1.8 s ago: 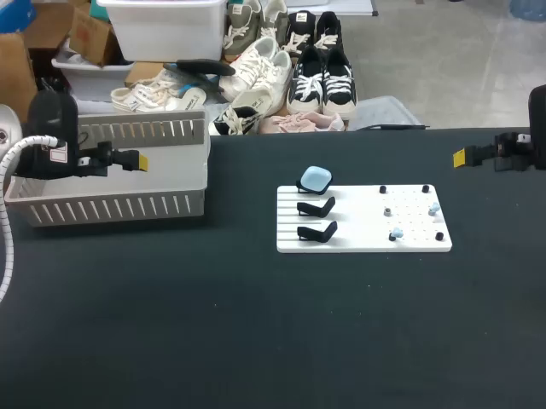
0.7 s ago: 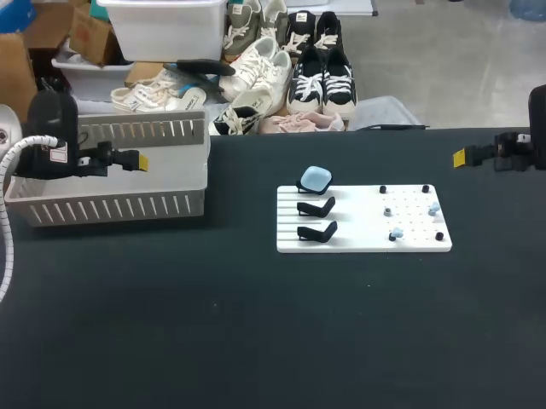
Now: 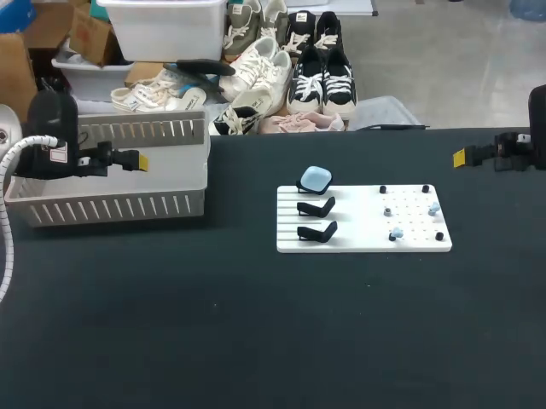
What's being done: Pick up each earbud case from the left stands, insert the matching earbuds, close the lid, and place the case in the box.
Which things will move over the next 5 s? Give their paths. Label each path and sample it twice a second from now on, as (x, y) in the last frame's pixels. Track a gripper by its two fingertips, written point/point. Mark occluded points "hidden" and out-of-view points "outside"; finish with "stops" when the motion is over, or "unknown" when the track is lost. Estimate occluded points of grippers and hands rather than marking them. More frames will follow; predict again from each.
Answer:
robot's left gripper: (106, 171)/(144, 165) (106, 171)/(144, 165) (106, 171)/(144, 165) (106, 171)/(144, 165) (113, 160)/(150, 160) (118, 152)/(154, 155) (155, 111)/(181, 130) (155, 110)/(179, 129) (170, 105)/(189, 132) (209, 104)/(214, 141) (236, 113)/(239, 149)

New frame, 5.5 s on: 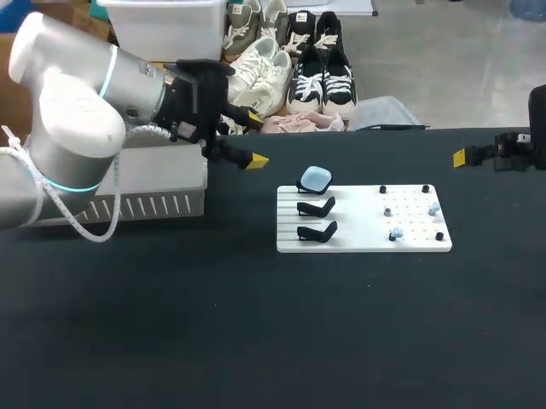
robot's left gripper: (259, 126)/(262, 161) (278, 136)/(281, 171) (288, 151)/(292, 185) (298, 159)/(303, 192) (301, 161)/(305, 194) (302, 162)/(308, 192) (304, 166)/(310, 195) (306, 166)/(311, 192) (310, 171)/(313, 188) stops

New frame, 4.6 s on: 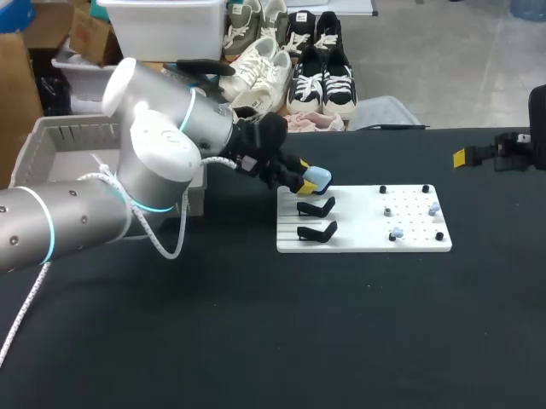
light blue earbud case: (316, 179) (317, 178) (315, 166) (313, 155) (311, 143) (299, 139) (304, 139) (322, 142) (338, 146) (343, 149) (348, 152)
robot's left gripper: (310, 173)/(313, 188) (311, 175)/(313, 187) (311, 177)/(313, 186) (310, 166)/(312, 174) (306, 144)/(308, 153) (288, 142)/(290, 151) (293, 134)/(295, 144) (318, 142)/(319, 152) (332, 144)/(333, 154) (339, 149)/(340, 159) (342, 153)/(342, 164)
robot's right gripper: (457, 161)/(495, 165) (457, 161)/(495, 165) (457, 161)/(495, 165) (457, 161)/(495, 165) (457, 161)/(495, 165) (457, 161)/(495, 165) (424, 161)/(461, 159) (392, 158)/(428, 152) (371, 160)/(405, 152) (364, 157)/(396, 150) (363, 151)/(395, 144)

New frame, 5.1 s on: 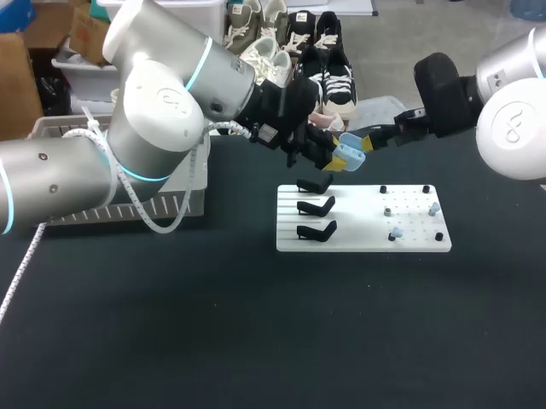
light blue earbud case: (349, 153) (350, 152) (352, 151) (353, 152) (354, 158) (356, 164) (357, 169) stops
robot's left gripper: (343, 154)/(342, 165) (340, 150)/(340, 161) (345, 151)/(347, 163) (349, 156)/(351, 168) (350, 162)/(351, 173) (353, 168)/(355, 179) (354, 171)/(356, 182) (349, 174)/(352, 185) stops
robot's right gripper: (364, 147)/(396, 140) (395, 144)/(430, 136) (421, 159)/(460, 149) (431, 171)/(473, 162) (432, 177)/(475, 167) (438, 177)/(482, 167) (440, 178)/(484, 166) (439, 181)/(484, 169) (449, 195)/(493, 171) (433, 213)/(472, 185) (425, 219)/(463, 196)

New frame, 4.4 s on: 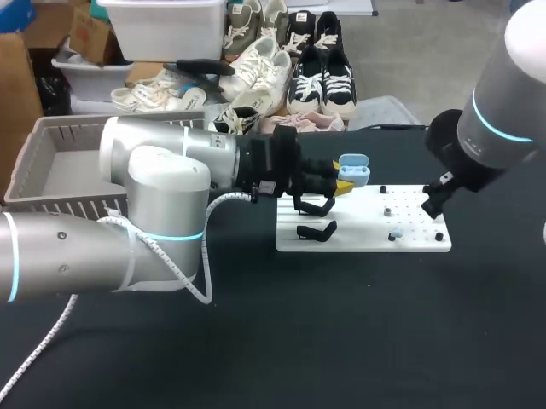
robot's right gripper: (435, 210)/(475, 181) (426, 219)/(465, 195) (425, 219)/(460, 199) (429, 215)/(452, 202) (431, 214)/(451, 203) (430, 214)/(450, 206) (431, 213)/(449, 206) (433, 212)/(446, 206) (430, 211)/(443, 206) stops

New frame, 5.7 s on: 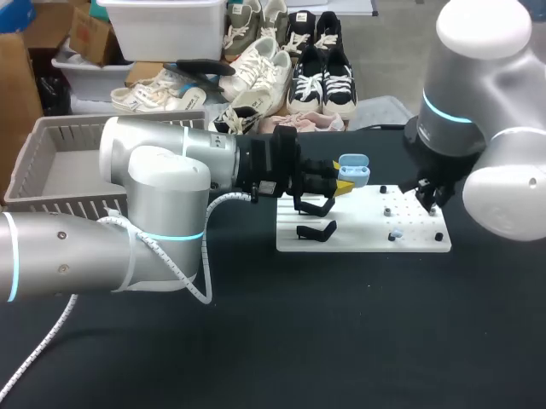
light blue earbud: (433, 207) (434, 208) (433, 202) (420, 187) (394, 169) (369, 155) (358, 154) (360, 163) (360, 164) (359, 169) (360, 170)
robot's right gripper: (430, 205)/(437, 202) (432, 208)/(439, 205) (435, 204)/(443, 202) (422, 189)/(432, 190) (390, 171)/(399, 172) (367, 155)/(376, 157) (356, 154)/(365, 156) (357, 162)/(365, 164) (357, 162)/(366, 164) stops

